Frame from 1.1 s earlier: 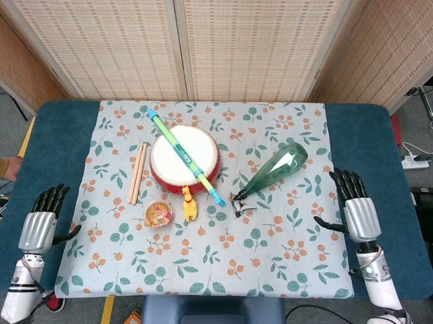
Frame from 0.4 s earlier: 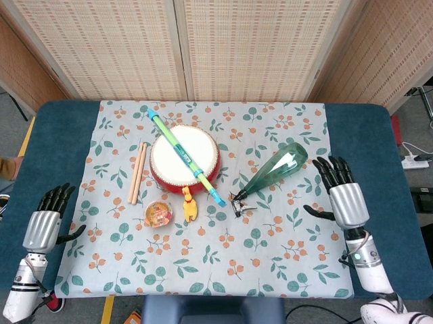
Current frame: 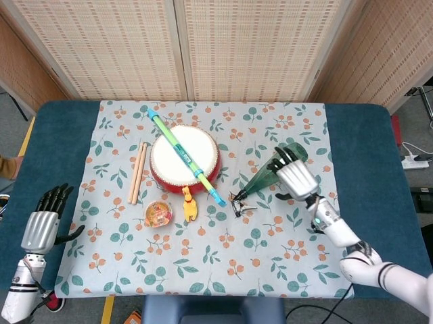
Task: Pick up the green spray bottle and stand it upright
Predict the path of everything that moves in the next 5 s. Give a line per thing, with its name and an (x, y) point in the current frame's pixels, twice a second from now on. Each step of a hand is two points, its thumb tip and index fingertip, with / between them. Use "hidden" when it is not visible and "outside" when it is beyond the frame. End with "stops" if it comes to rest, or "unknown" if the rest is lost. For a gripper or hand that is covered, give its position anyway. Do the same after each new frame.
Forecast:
green spray bottle: (274, 172) (274, 172) (274, 172) (276, 173) (274, 169) (282, 164) (286, 159) (281, 163) (281, 158) stops
left robot hand: (84, 225)/(73, 187) (78, 225)/(66, 187) (80, 225)/(68, 187) (80, 225)/(68, 187) (82, 225)/(70, 188) (89, 229)/(78, 190) (92, 229)/(84, 191) (93, 229)/(85, 191) (93, 230)/(87, 192) stops
right robot hand: (275, 196)/(267, 167) (251, 192)/(241, 171) (248, 196)/(239, 176) (249, 196)/(243, 175) (250, 191)/(242, 171) (274, 177)/(272, 150) (298, 172)/(295, 146) (296, 170)/(293, 150) (298, 165)/(297, 146) (294, 163)/(296, 144) (287, 160)/(292, 141)

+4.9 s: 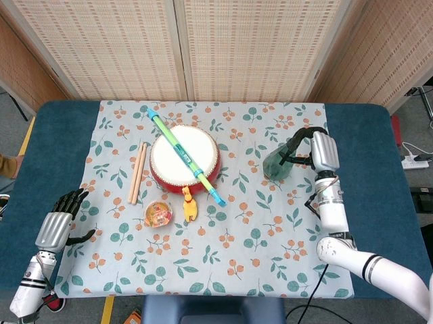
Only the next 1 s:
right robot hand: (288, 159)/(291, 142) (286, 162)/(294, 134) (281, 167)/(297, 131)

